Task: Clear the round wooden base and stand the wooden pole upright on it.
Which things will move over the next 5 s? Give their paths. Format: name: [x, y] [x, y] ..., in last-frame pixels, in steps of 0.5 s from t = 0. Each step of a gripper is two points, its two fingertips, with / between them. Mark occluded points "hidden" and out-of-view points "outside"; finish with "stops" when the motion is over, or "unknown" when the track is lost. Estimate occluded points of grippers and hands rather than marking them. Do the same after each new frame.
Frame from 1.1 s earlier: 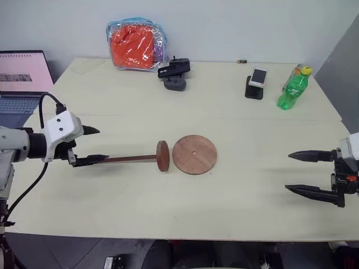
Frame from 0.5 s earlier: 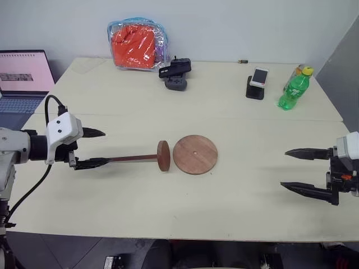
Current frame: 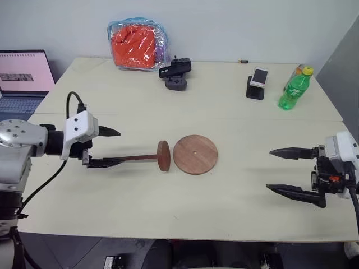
wooden pole with round disc top: [137, 157] [137, 157] [137, 157] [137, 157] [138, 158] [145, 137] [168, 98] [191, 91] [200, 95] [207, 91] [205, 100]
left gripper: [121, 134]/[125, 160] [138, 141]/[140, 166] [153, 147]/[154, 170] [158, 149]/[157, 169] [158, 153]/[157, 166] [163, 135]/[163, 141] [183, 92]/[186, 96] [203, 78]/[209, 81] [212, 80]/[218, 82] [219, 75]/[225, 77] [217, 83]/[222, 85]
right gripper: [269, 153]/[266, 186] [254, 149]/[252, 184] [240, 149]/[240, 186] [237, 148]/[237, 186] [240, 147]/[239, 185] [242, 146]/[241, 184] [250, 145]/[244, 180] [254, 145]/[241, 175] [256, 147]/[238, 172] [256, 148]/[237, 172] [252, 149]/[234, 173]

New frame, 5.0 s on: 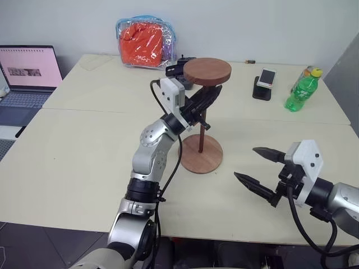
wooden pole with round disc top: [205, 100] [206, 104] [205, 104] [207, 104] [207, 104] [206, 104] [204, 106] [205, 108] [207, 110] stops
left gripper: [217, 83]/[222, 85] [217, 88]/[223, 91] [217, 89]/[222, 92] [219, 90]/[224, 92] [219, 90]/[224, 92] [218, 90]/[223, 93] [214, 94]/[219, 97] [212, 102]/[221, 108] [208, 111]/[222, 122] [208, 118]/[219, 133] [204, 122]/[213, 138]
right gripper: [252, 149]/[234, 173] [251, 151]/[233, 174] [252, 154]/[234, 176] [253, 155]/[235, 178] [254, 154]/[235, 176] [251, 156]/[232, 177] [251, 156]/[232, 177] [251, 156]/[232, 177] [251, 155]/[232, 176] [250, 154]/[231, 176] [249, 153]/[231, 177]

